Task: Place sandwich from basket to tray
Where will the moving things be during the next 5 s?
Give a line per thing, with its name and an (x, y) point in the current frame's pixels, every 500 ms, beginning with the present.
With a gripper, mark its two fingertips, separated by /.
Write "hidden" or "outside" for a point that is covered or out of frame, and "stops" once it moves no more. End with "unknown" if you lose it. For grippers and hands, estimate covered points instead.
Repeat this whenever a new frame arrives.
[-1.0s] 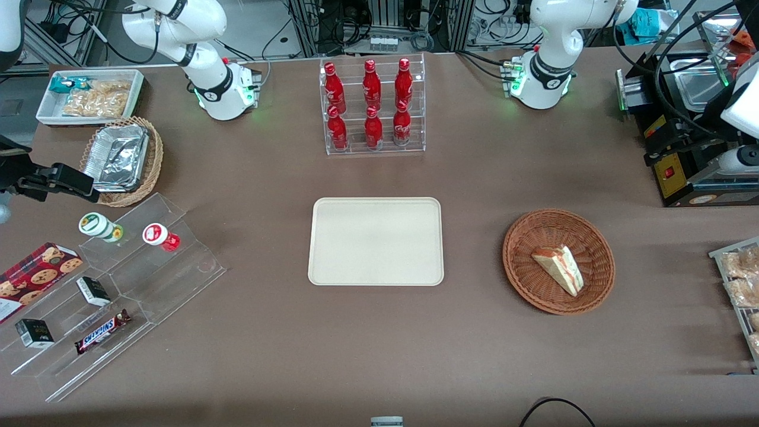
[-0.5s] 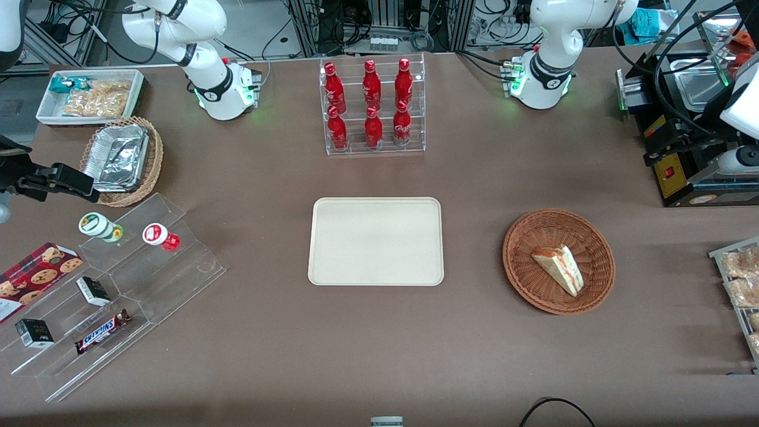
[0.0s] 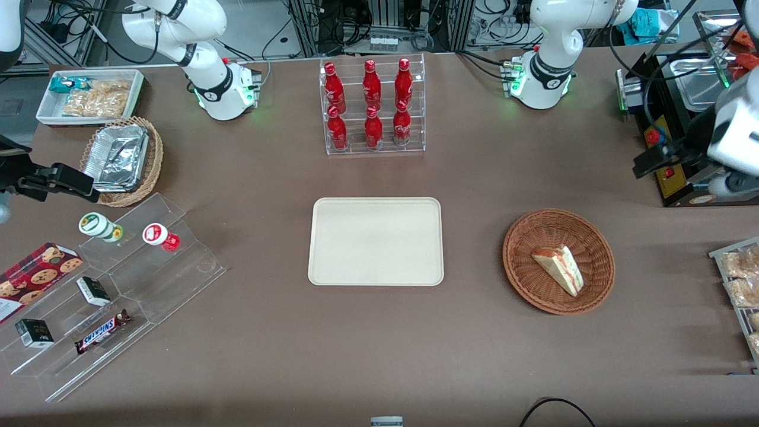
triangular sandwich: (560, 268) (560, 268) (560, 268) (560, 268) (559, 269) (552, 269) (480, 257) (411, 246) (381, 239) stops
gripper: (636, 176)/(682, 163) (602, 237)/(633, 213) (566, 275)/(589, 249) (551, 273)/(572, 249) (549, 269)/(564, 252) (551, 265)/(556, 259) (481, 242)/(488, 238) (396, 230)/(404, 229) (378, 227)/(386, 226) (376, 227)/(386, 226) (369, 226)/(402, 221)

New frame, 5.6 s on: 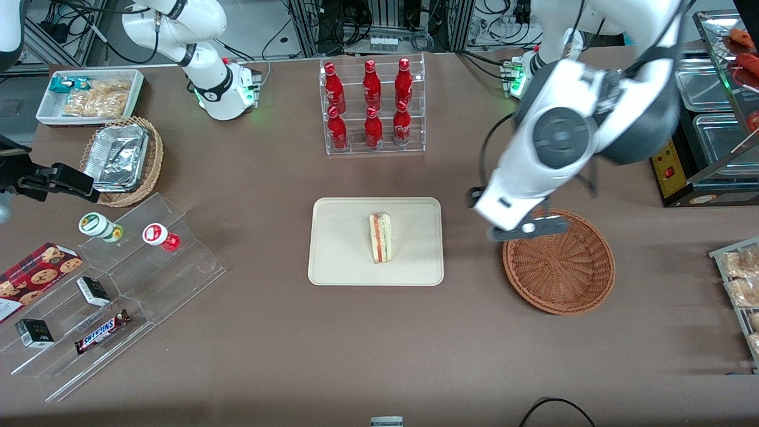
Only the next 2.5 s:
gripper: (479, 206)/(521, 200) (567, 173)/(613, 167) (600, 160)/(648, 156) (612, 154)/(661, 151) (617, 157)/(667, 154) (639, 155)/(690, 154)

